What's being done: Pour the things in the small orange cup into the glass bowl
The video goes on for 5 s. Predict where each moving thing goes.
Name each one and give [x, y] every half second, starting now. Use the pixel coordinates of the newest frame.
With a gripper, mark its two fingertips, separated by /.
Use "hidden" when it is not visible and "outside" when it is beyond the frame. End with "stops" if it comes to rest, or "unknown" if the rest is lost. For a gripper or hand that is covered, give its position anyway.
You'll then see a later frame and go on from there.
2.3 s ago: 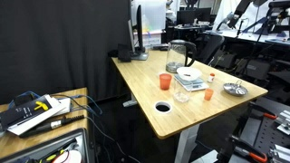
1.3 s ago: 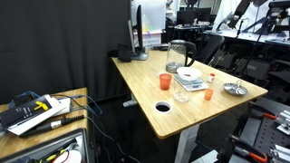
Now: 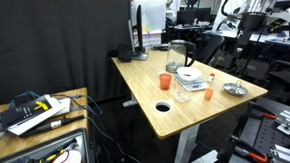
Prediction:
gripper: [234, 56]/[236, 57] [233, 65]/[236, 65] [231, 69]/[236, 71] [225, 66]/[230, 68] [217, 69]/[221, 74] [216, 71]/[220, 77] [216, 73]/[220, 79] [212, 78]/[217, 84] [215, 89]/[221, 96] [217, 92]/[223, 99] [215, 91]/[220, 97]

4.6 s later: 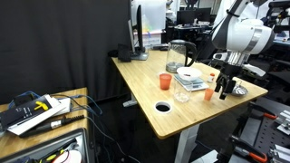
small orange cup: [208, 94] [208, 94] [208, 94] [208, 94] [208, 94] [208, 94] [208, 94] [207, 92] [206, 87] [202, 80] [197, 72]
gripper: [217, 92]/[223, 99] [214, 90]/[219, 96] [214, 91]/[219, 98] [214, 92]/[219, 98] [213, 92]/[217, 98] [210, 91]/[214, 97] [209, 94]/[211, 96] [209, 93]/[211, 95] [210, 87]/[212, 91] [208, 86]/[211, 90] [197, 70]/[200, 74]

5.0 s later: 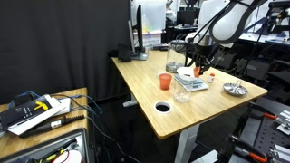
small orange cup: [197, 72] [196, 69] [196, 69] [195, 69] [195, 68] [196, 68] [195, 68] [195, 68] [193, 69] [188, 72] [187, 74]
gripper: [197, 70]/[200, 74] [196, 67]/[200, 71] [196, 67]/[200, 71] [194, 68]/[198, 72] [194, 66]/[199, 70] [194, 66]/[200, 70] [194, 66]/[200, 70] [196, 65]/[203, 68] [190, 67]/[197, 69] [186, 70]/[193, 72] [185, 72]/[192, 74]

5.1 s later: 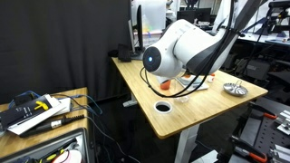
gripper: [185, 71]/[192, 73] [185, 73]/[192, 74] [183, 73]/[190, 74] [186, 70]/[193, 71] [185, 70]/[193, 71] [186, 69]/[193, 70] [185, 69]/[193, 69] [186, 67]/[194, 68] [186, 67]/[193, 67] [185, 66]/[193, 66] [183, 68]/[190, 68]

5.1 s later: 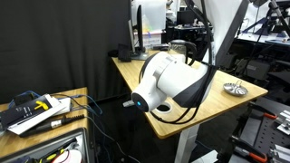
small orange cup: hidden hidden hidden hidden [195, 75] [200, 81] [203, 86] [203, 91] [207, 100] [204, 100] [201, 101]
gripper: [182, 69]/[190, 69] [183, 72]/[190, 73] [184, 74]/[190, 75] [185, 73]/[190, 75] [194, 73]/[199, 76] [201, 80]/[206, 84] [202, 84]/[207, 87] [204, 90]/[209, 93] [207, 99]/[212, 102] [206, 99]/[211, 103] [200, 98]/[204, 102]

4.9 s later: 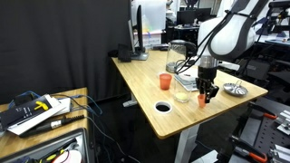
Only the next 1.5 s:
gripper: [201, 98]/[206, 102] [196, 96]/[204, 103] [197, 90]/[208, 99] [200, 87]/[211, 96]

